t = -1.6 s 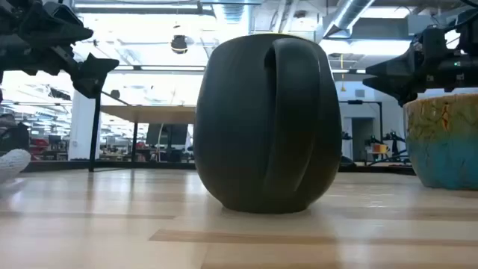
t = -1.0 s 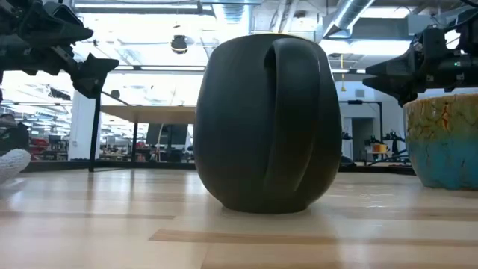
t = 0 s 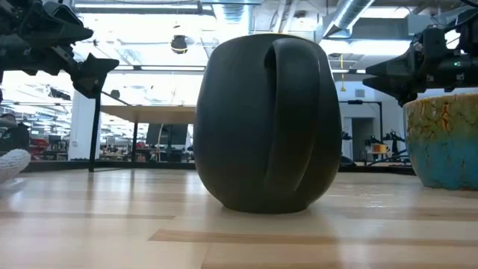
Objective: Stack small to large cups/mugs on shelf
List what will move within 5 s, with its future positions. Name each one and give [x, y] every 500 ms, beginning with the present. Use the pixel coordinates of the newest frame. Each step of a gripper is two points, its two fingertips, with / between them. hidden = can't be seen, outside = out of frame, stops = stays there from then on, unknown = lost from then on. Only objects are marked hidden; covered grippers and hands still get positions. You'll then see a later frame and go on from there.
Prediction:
robot's right gripper: [367, 70]/[364, 81] [367, 70]/[364, 81] [367, 70]/[364, 81] [367, 70]/[364, 81] [367, 70]/[364, 81] [366, 71]/[364, 82] [366, 69]/[364, 82] [369, 56]/[365, 70] [384, 21]/[375, 37] outside outside

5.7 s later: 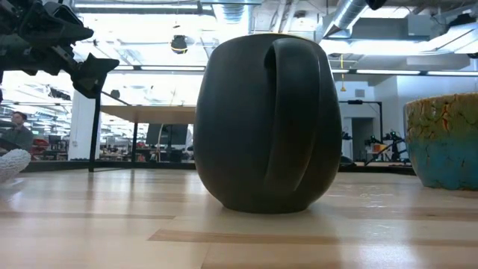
robot's left gripper: [117, 63]/[93, 36] [122, 67]/[102, 42] [130, 79]/[124, 60] stops
robot's right gripper: outside outside outside/[359, 7] [374, 2]/[369, 26] [380, 22]/[376, 43] [403, 44]/[401, 62] [413, 59]/[412, 73] [425, 72]/[426, 80] [454, 94]/[455, 99] outside outside

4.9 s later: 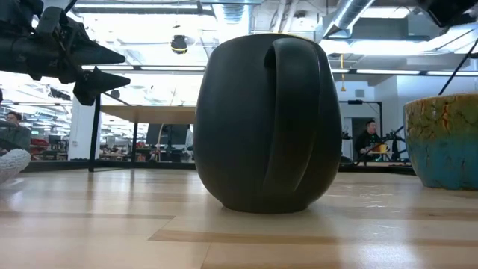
teal and ochre glazed mug: [448, 141] [448, 141] [448, 141] [448, 141] [436, 138] [415, 132] [394, 127] [350, 81] [316, 45] [289, 38] [280, 45]
robot's right gripper: outside outside outside outside outside outside [428, 120]/[434, 120] [375, 73]/[381, 74] [335, 44]/[340, 47] [306, 37]/[310, 39] [272, 39]/[276, 42]

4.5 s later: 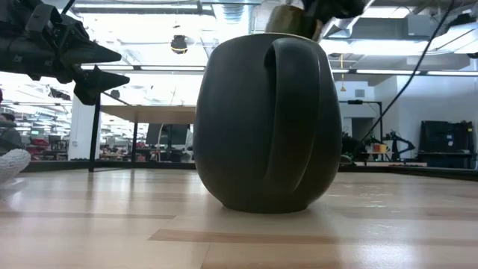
teal and ochre glazed mug: [289, 38] [280, 45] [272, 53] [263, 60] hidden hidden hidden hidden hidden hidden hidden
robot's right gripper: [306, 37]/[310, 39] [272, 39]/[276, 42] [259, 51]/[264, 53] [259, 53]/[264, 56] [262, 54]/[267, 56] [266, 67]/[271, 68] [268, 72]/[273, 73] [265, 74]/[271, 76] [265, 74]/[271, 76] [261, 87]/[266, 88] [263, 78]/[268, 79]

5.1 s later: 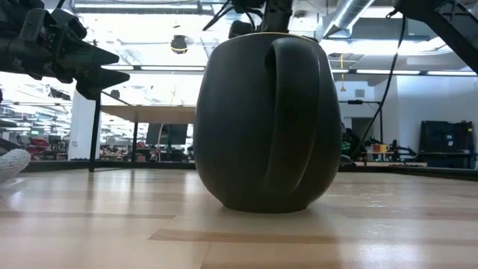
robot's right gripper: [264, 78]/[270, 79] [264, 78]/[270, 80] [264, 77]/[270, 79] [260, 77]/[268, 79] [252, 74]/[263, 77] [242, 71]/[255, 76] [242, 72]/[258, 78] [239, 70]/[253, 77] stops

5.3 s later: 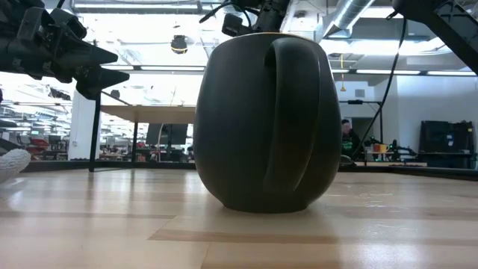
robot's right gripper: [242, 70]/[262, 79] [244, 69]/[265, 78] [238, 66]/[258, 76] [238, 66]/[258, 76] [245, 65]/[267, 74] [252, 28]/[270, 49] [268, 10]/[273, 25] [282, 22]/[282, 30] [288, 47]/[290, 53] [318, 22]/[318, 34] [325, 54]/[317, 65]

